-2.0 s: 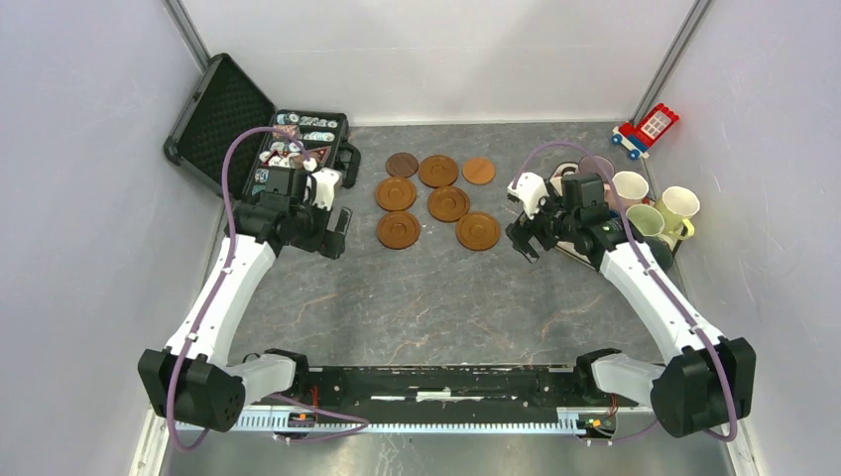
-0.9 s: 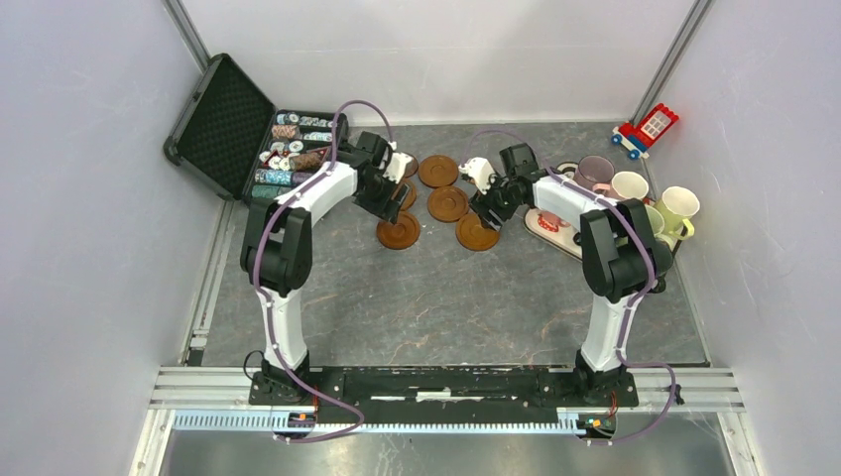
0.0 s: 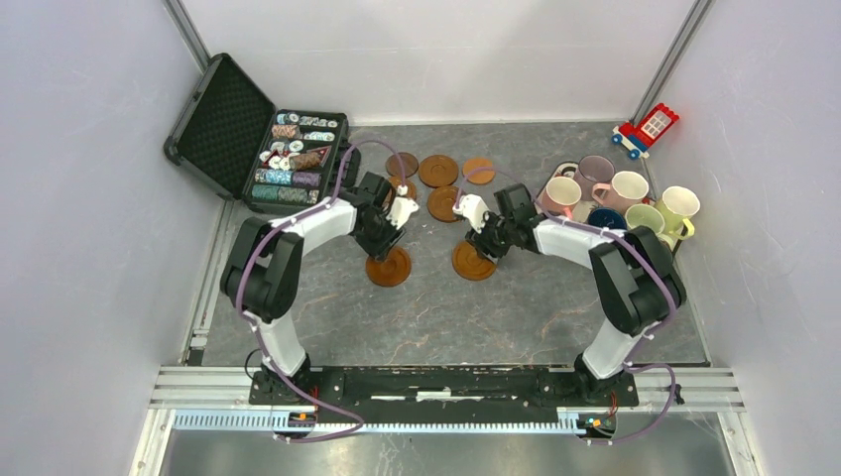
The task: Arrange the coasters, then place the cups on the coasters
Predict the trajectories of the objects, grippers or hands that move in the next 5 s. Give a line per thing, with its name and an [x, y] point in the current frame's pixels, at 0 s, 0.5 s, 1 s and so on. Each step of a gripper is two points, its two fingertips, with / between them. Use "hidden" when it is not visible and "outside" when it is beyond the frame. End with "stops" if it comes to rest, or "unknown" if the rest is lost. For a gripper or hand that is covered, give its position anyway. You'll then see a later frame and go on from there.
large brown wooden coaster: [388, 266] [386, 301] [388, 309] stops
large brown wooden coaster: [474, 259] [467, 290] [461, 305] stops
large brown wooden coaster: [396, 195] [396, 195] [396, 195] [396, 195] [396, 195] [395, 197] [393, 220] [390, 249] stops
large brown wooden coaster: [448, 204] [448, 204] [448, 204] [448, 204] [448, 204] [449, 205] [453, 222] [456, 245] [453, 252] stops
robot's left gripper: [376, 250]/[384, 260] [376, 282]/[383, 292] [376, 287]/[386, 302] [370, 187]/[393, 203] [372, 170]/[395, 181] [374, 186]/[393, 195] [374, 214]/[385, 220] [374, 241]/[384, 248] [373, 243]/[386, 251] [392, 171]/[414, 184] [417, 162]/[436, 172]
robot's right gripper: [478, 256]/[484, 243] [469, 286]/[474, 273] [463, 302]/[468, 286] [457, 217]/[471, 197] [455, 202]/[472, 187] [454, 200]/[469, 188] [463, 216]/[472, 208] [463, 238]/[471, 230] [456, 248]/[465, 239] [457, 208]/[476, 193] [476, 181]/[498, 170]

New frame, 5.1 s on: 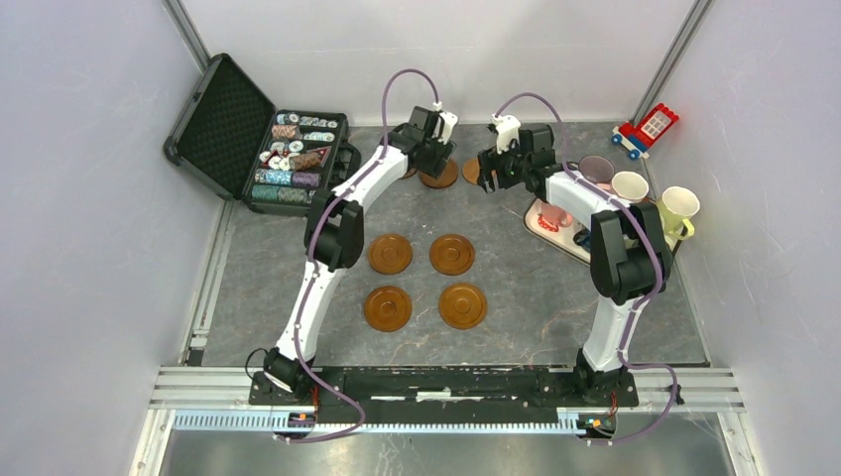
large brown wooden coaster: [438, 171] [438, 174] [440, 189] [431, 201] [423, 210] stops
small dark brown coaster: [402, 164] hidden hidden hidden hidden [402, 164] [402, 165] [401, 167] [396, 172] [389, 178] [386, 180]
small light brown coaster: [478, 170] [478, 170] [478, 170] [478, 170] [478, 170] [478, 170] [472, 171] [459, 172] [451, 172] stops
robot's left gripper: [422, 161]/[440, 172] [427, 165]/[443, 178] [420, 186]/[433, 197] [404, 199]/[416, 209] [394, 196]/[412, 209] [403, 158]/[425, 172] [398, 167]/[419, 178] [396, 169]/[412, 175] [388, 179]/[402, 183] [379, 184]/[400, 190] [355, 195]/[380, 208]
robot's right gripper: [478, 181]/[500, 171] [481, 178]/[503, 167] [481, 178]/[503, 167] [480, 182]/[501, 172] [478, 178]/[498, 169] [478, 172]/[500, 163] [476, 177]/[494, 171] [457, 177]/[472, 171] [453, 177]/[467, 171] [442, 175]/[462, 166] [457, 175]/[478, 154]

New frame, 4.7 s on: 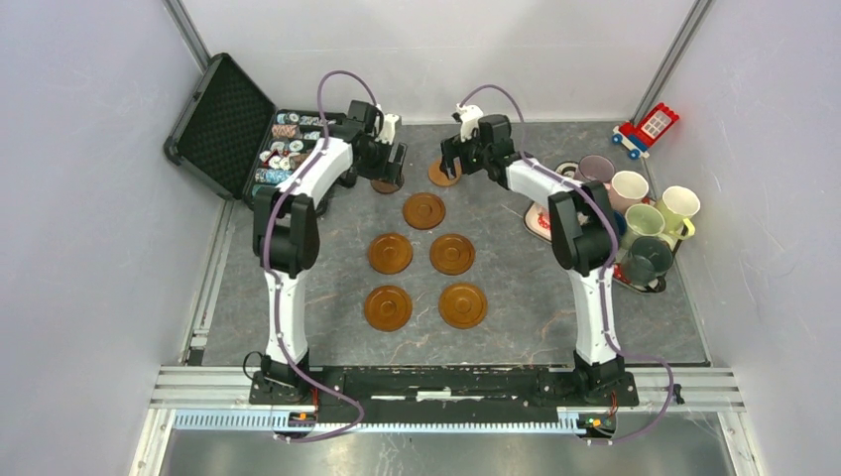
salmon pink mug: hidden [560, 200] [560, 200] [560, 200] [560, 200] [560, 200] [560, 200] [559, 200] [523, 159] [451, 149] [395, 157]
robot's left gripper: [375, 178]/[401, 185] [335, 247]/[354, 267] [345, 300]/[351, 322] [361, 300]/[366, 321] [361, 298]/[368, 326] [351, 254]/[371, 279] [348, 242]/[371, 262] [344, 240]/[369, 259] [330, 226]/[361, 241] [299, 226]/[334, 233] [286, 226]/[322, 228]
robot's right gripper: [442, 168]/[465, 156] [477, 235]/[489, 208] [492, 278]/[502, 251] [510, 252]/[527, 229] [534, 226]/[557, 207] [563, 217]/[586, 208] [561, 224]/[579, 219] [564, 222]/[569, 221] [550, 188]/[552, 187] [445, 150]/[447, 148] [409, 174]/[411, 172]

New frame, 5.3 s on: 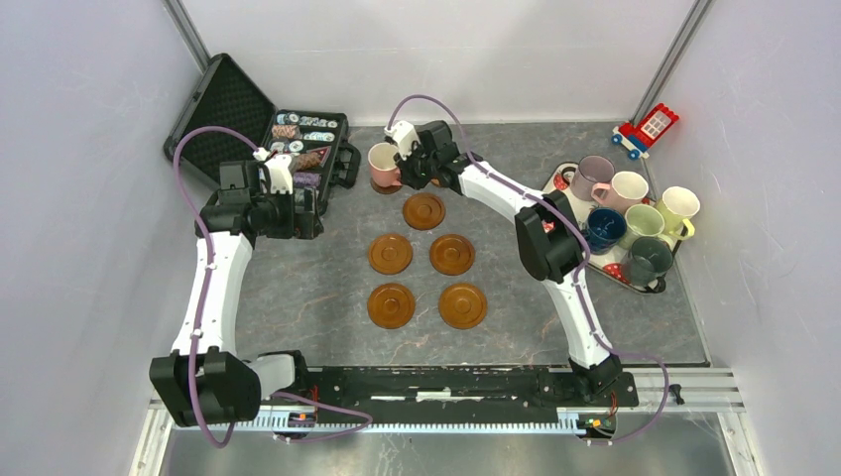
robot's right gripper: [403, 178]/[404, 176] [400, 177]/[402, 175] [401, 177]/[403, 175] [401, 178]/[403, 176] [400, 179]/[404, 175] [392, 180]/[411, 160] [470, 175]/[497, 149] [544, 242]/[579, 236] [569, 246]/[601, 253] [571, 237]/[604, 247] [582, 245]/[599, 251]

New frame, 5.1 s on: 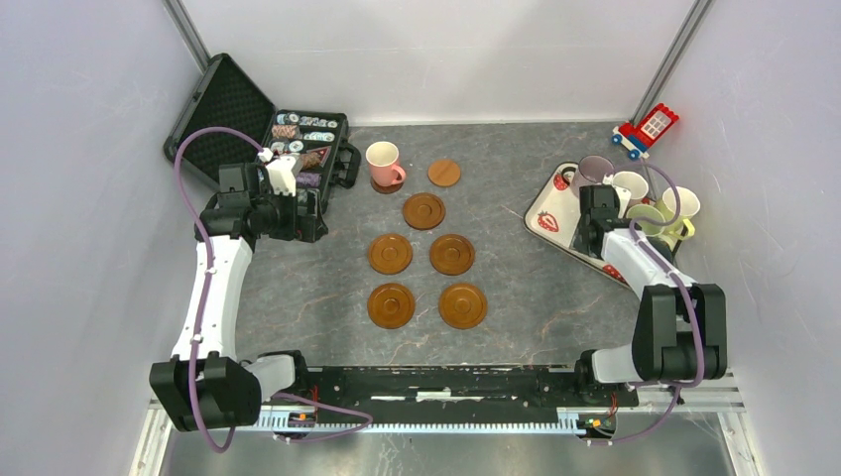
navy blue mug: hidden hidden hidden [550, 197] [509, 162] [467, 146] [452, 148] [448, 158] stops
robot's right gripper: [583, 248]/[599, 253] [595, 259]/[599, 260] [580, 253]/[585, 252] [557, 212]/[561, 211] [520, 183]/[523, 181] [473, 156]/[476, 154] [463, 162]/[465, 160] [459, 175]/[461, 173] [454, 178]/[462, 170] [455, 192]/[475, 171] [532, 169]/[568, 159]

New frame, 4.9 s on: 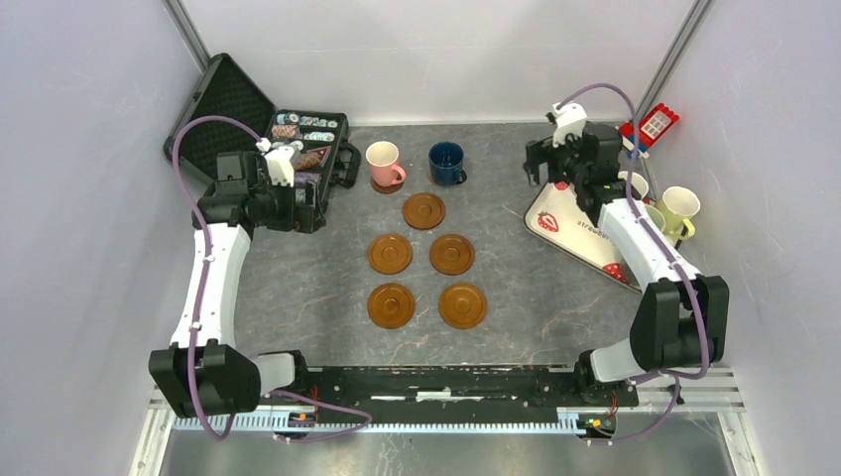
dark grey-green mug: [647, 262] [647, 262] [647, 262] [647, 262] [643, 261] [639, 261] [579, 236] [502, 203] [439, 193] [424, 196] [423, 200]
robot's right gripper: [523, 166]/[557, 152] [570, 194]/[608, 197] [629, 234]/[671, 220] [643, 291]/[679, 276] [643, 288]/[665, 277] [653, 286]/[658, 283] [617, 273]/[622, 270] [518, 222]/[521, 218] [451, 208]/[455, 204] [442, 207]/[446, 203] [439, 214]/[442, 211]

